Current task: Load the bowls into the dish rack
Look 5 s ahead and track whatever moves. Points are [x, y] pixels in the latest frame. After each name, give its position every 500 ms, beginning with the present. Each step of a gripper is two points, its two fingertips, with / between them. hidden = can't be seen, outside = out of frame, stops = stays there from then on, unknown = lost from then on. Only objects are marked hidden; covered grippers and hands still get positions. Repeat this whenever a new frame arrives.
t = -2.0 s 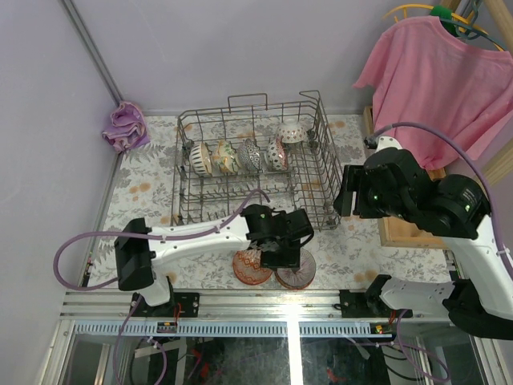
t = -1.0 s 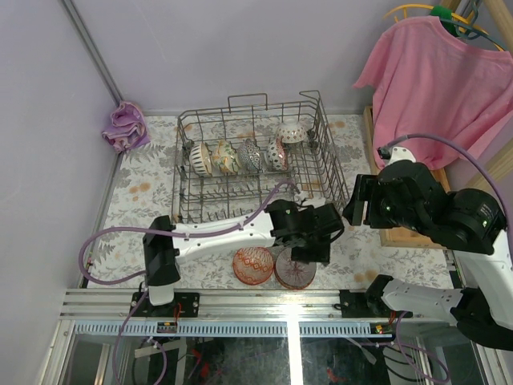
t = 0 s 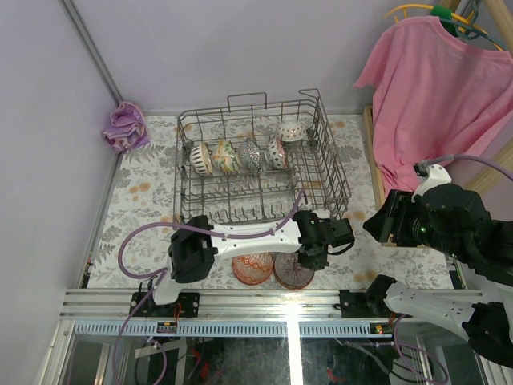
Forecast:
lilac striped bowl: [293, 269] [298, 258] [303, 248] [300, 200] [316, 147] [315, 136] [315, 144] [316, 152] [314, 156] [313, 157] [312, 160]
robot's left gripper: [312, 265]/[314, 265] [311, 262]/[311, 262] [312, 253]/[312, 253] [301, 180]/[301, 180] [316, 130]/[316, 130] [312, 125]/[312, 125] [309, 132]/[309, 132] [309, 138]/[309, 138] [307, 146]/[307, 146] [305, 149]/[305, 149] [299, 155]/[302, 151]
robot's right gripper: [361, 221]/[380, 223] [359, 223]/[378, 224] [356, 222]/[374, 223] [353, 217]/[371, 219] [325, 181]/[345, 181] [318, 142]/[336, 146] [305, 143]/[321, 145] [301, 142]/[316, 145] [299, 143]/[314, 145] [297, 145]/[312, 148] [296, 146]/[311, 149]

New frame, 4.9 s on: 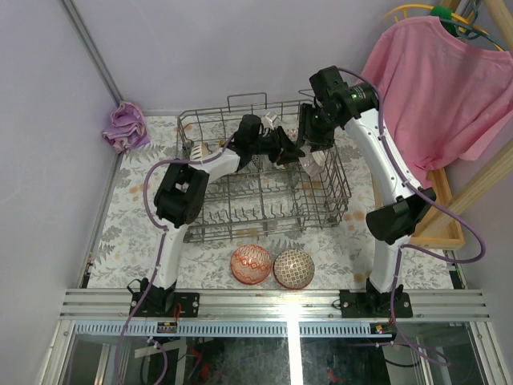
robot's left gripper: [300, 155]/[302, 151] [294, 153]/[301, 146] [286, 151]/[295, 143] [276, 140]/[289, 131] [258, 134]/[281, 121] [238, 145]/[264, 133] [247, 131]/[273, 120] [254, 127]/[271, 117] [262, 130]/[275, 123] [267, 124]/[279, 117] [279, 121]/[290, 114]
robot's right gripper: [296, 146]/[311, 149] [296, 147]/[311, 150] [296, 147]/[310, 150] [299, 144]/[314, 148] [307, 151]/[333, 156] [309, 158]/[339, 163] [308, 155]/[337, 160] [317, 154]/[346, 160] [322, 153]/[350, 160] [325, 154]/[352, 162] [327, 154]/[354, 162]

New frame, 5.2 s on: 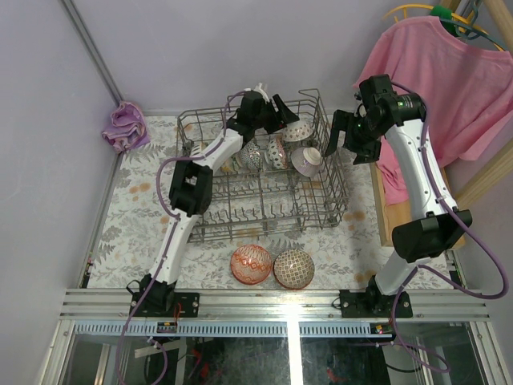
robot's left gripper: [285, 122]/[295, 115] [297, 126]/[307, 120] [296, 123]/[307, 116] [279, 104]/[296, 93] [261, 152]/[286, 143] [256, 220]/[287, 216] [257, 245]/[289, 246] [254, 245]/[286, 250] [255, 258]/[284, 261] [245, 271]/[268, 276] [246, 273]/[266, 280]
robot's right gripper: [327, 154]/[353, 162] [325, 156]/[352, 164] [325, 156]/[351, 164] [328, 156]/[356, 166] [334, 169]/[361, 181] [335, 181]/[362, 193] [334, 193]/[360, 205] [341, 188]/[366, 204] [332, 216]/[356, 228] [328, 212]/[351, 223] [326, 212]/[349, 223]

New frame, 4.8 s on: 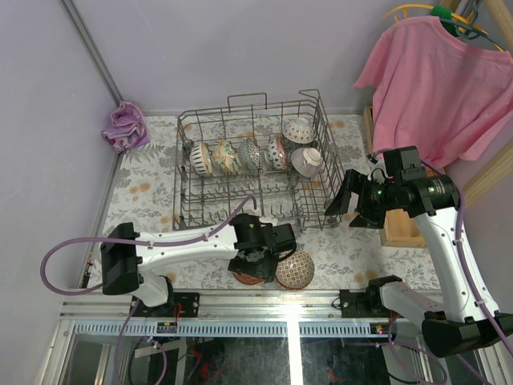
robot's left gripper: [244, 273]/[265, 279] [252, 273]/[268, 280] [259, 277]/[265, 280] [264, 280]/[264, 280] [274, 268]/[274, 268] [272, 259]/[272, 259] [269, 260]/[269, 260] [261, 263]/[278, 266] [263, 257]/[281, 255] [263, 252]/[271, 250] [264, 251]/[269, 250]
robot's right gripper: [326, 212]/[349, 223] [325, 212]/[348, 223] [325, 213]/[348, 224] [325, 213]/[348, 224] [325, 212]/[347, 223] [324, 210]/[346, 221] [320, 214]/[341, 224] [319, 215]/[340, 225] [321, 218]/[342, 227] [322, 223]/[345, 229] [321, 224]/[344, 229]

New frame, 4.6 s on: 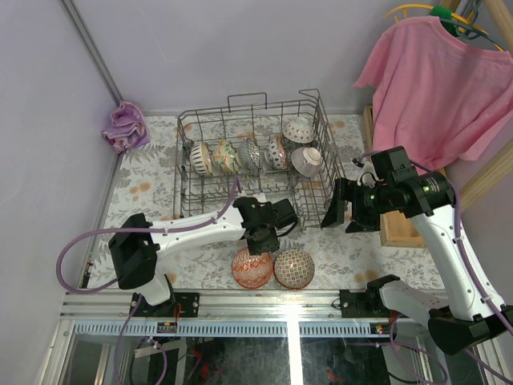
orange patterned bowl with blue zigzag exterior: [252, 269] [252, 268] [250, 267] [248, 264] [250, 259] [247, 258] [247, 262] [253, 261] stops
robot's left gripper: [263, 252]/[271, 250] [264, 251]/[269, 250] [265, 259]/[271, 258] [266, 260]/[266, 260] [269, 253]/[269, 253] [267, 250]/[267, 250] [270, 256]/[270, 256] [271, 260]/[273, 260] stops

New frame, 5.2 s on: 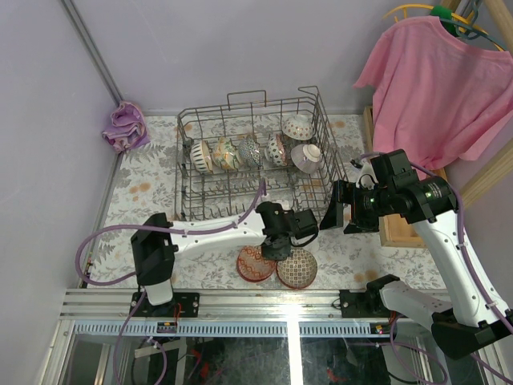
orange patterned bowl with blue zigzag exterior: [256, 262] [269, 248] [281, 230] [298, 181] [306, 163] [311, 159] [313, 175] [317, 180] [320, 185] [320, 190] [320, 192]
robot's left gripper: [276, 258]/[276, 258] [283, 246]/[283, 246] [295, 217]/[295, 217] [305, 164]/[305, 164] [308, 134]/[308, 134] [313, 144]/[313, 144] [310, 159]/[310, 159] [312, 167]/[312, 167] [316, 173]/[316, 173] [316, 181]/[316, 181] [315, 183]/[315, 183]
robot's right gripper: [320, 226]/[343, 230] [320, 226]/[343, 231] [323, 224]/[346, 228] [325, 208]/[349, 212] [321, 195]/[346, 200] [323, 186]/[350, 189] [323, 184]/[350, 187] [324, 185]/[351, 188] [327, 189]/[354, 192] stops

